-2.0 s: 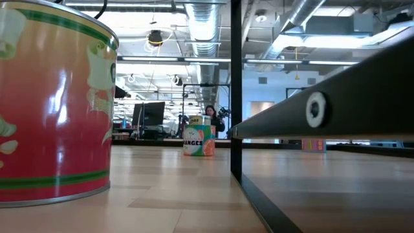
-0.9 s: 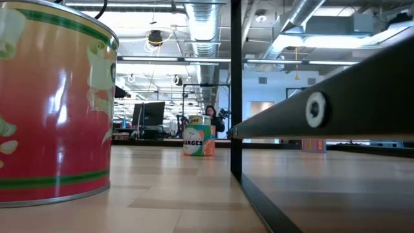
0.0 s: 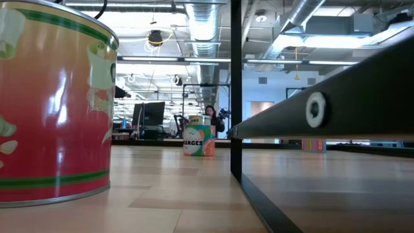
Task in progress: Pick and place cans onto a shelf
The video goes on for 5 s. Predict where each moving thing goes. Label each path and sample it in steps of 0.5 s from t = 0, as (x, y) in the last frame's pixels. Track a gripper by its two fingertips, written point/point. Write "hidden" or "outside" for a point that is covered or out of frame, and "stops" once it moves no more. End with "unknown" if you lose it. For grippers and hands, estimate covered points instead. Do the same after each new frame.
robot's right gripper: outside outside outside outside outside outside outside outside outside outside (268, 64)/(268, 65)

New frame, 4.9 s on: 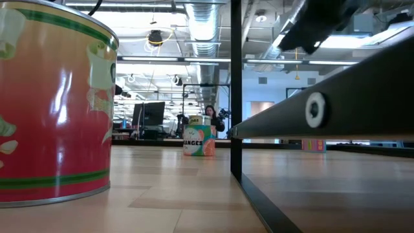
oranges can: (199, 140) (199, 140) (200, 140) (234, 116) (321, 59) (378, 27) (402, 21) (401, 18) (406, 16) (409, 16) (409, 17)
robot's left gripper: (126, 87)/(126, 87) (128, 88)/(128, 88) (127, 89)/(127, 89) (126, 93)/(126, 93) (126, 93)/(126, 93) (126, 95)/(126, 95) stops
robot's right gripper: (278, 48)/(278, 48) (225, 97)/(226, 99) (204, 128)/(203, 125) (226, 114)/(225, 114) (299, 37)/(299, 38) outside outside outside outside outside (252, 5)/(252, 5)

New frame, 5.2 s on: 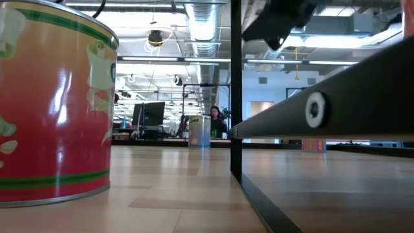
yellow and blue peaches can: (200, 132) (200, 132) (200, 132) (200, 132) (201, 132) (201, 132) (203, 132) (205, 126) (216, 114) (227, 120) (237, 127)
robot's left gripper: (123, 94)/(123, 94) (141, 73)/(141, 73) (172, 81)/(172, 81) (193, 104)/(193, 105) (198, 107)/(196, 109) (198, 107)/(196, 109) (200, 114)/(199, 116) (199, 108)/(199, 108) (215, 89)/(215, 89) (233, 76)/(233, 76) (242, 84)/(242, 84)
robot's right gripper: (243, 37)/(243, 37) (244, 58)/(244, 58) (246, 57)/(246, 57) (247, 61)/(247, 61) (247, 61)/(247, 61) (247, 59)/(247, 59) (246, 57)/(246, 58) (246, 55)/(246, 56) (267, 24)/(267, 25) (284, 22)/(283, 22) (283, 24)/(283, 25)

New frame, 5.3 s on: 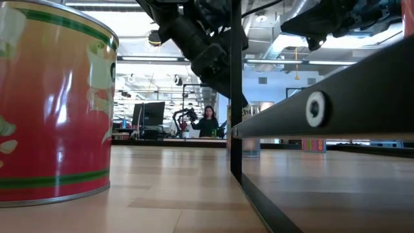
yellow and blue peaches can: (243, 131) (244, 131) (245, 130) (245, 130) (260, 130) (306, 58) (402, 16) hidden hidden hidden hidden
robot's left gripper: (245, 100)/(245, 100) (248, 86)/(247, 85) (216, 44)/(216, 44) (185, 67)/(185, 67) (184, 71)/(184, 70) (183, 74)/(183, 74) (182, 76)/(182, 75) (182, 75)/(182, 75) (181, 79)/(181, 79) (180, 79)/(180, 78) (150, 45)/(150, 45)
robot's right gripper: (283, 25)/(283, 26) (285, 27)/(283, 29) (272, 48)/(272, 49) (255, 94)/(252, 92) (255, 111)/(255, 111) (303, 24)/(303, 25) outside outside outside outside outside

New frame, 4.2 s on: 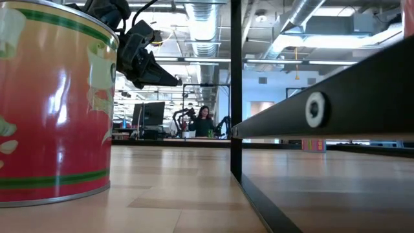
red and yellow corn can: (52, 104) (52, 104) (52, 104) (52, 104) (56, 104) (105, 103) (166, 102) (219, 105) (247, 120) (245, 126) (239, 129)
robot's left gripper: (180, 80)/(180, 79) (176, 68)/(176, 68) (123, 32)/(123, 32) outside (48, 23)/outside (49, 48)/(46, 48) (157, 72)/(157, 72) (218, 63)/(218, 63) (247, 85)/(247, 85) (247, 92)/(247, 92) (246, 65)/(247, 63)
robot's right gripper: outside outside (279, 12)/(278, 13) (249, 36)/(249, 37) (244, 34)/(244, 34) (249, 28)/(248, 29) (252, 19)/(252, 19) (281, 25)/(281, 26) (288, 41)/(288, 41) (286, 54)/(286, 54) (280, 50)/(278, 54)

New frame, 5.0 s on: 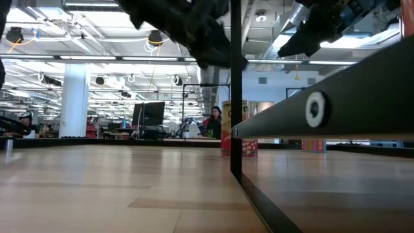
red and yellow corn can: (239, 129) (237, 129) (235, 129) (296, 100) hidden hidden hidden hidden hidden hidden hidden
robot's left gripper: (246, 65)/(247, 63) (199, 49)/(199, 49) (185, 65)/(185, 65) (183, 73)/(183, 73) (182, 77)/(182, 77) stops
robot's right gripper: (280, 50)/(278, 54) (259, 76)/(256, 78) (248, 106)/(245, 105) (283, 87)/(283, 88) (393, 20)/(393, 20) outside outside outside outside outside outside

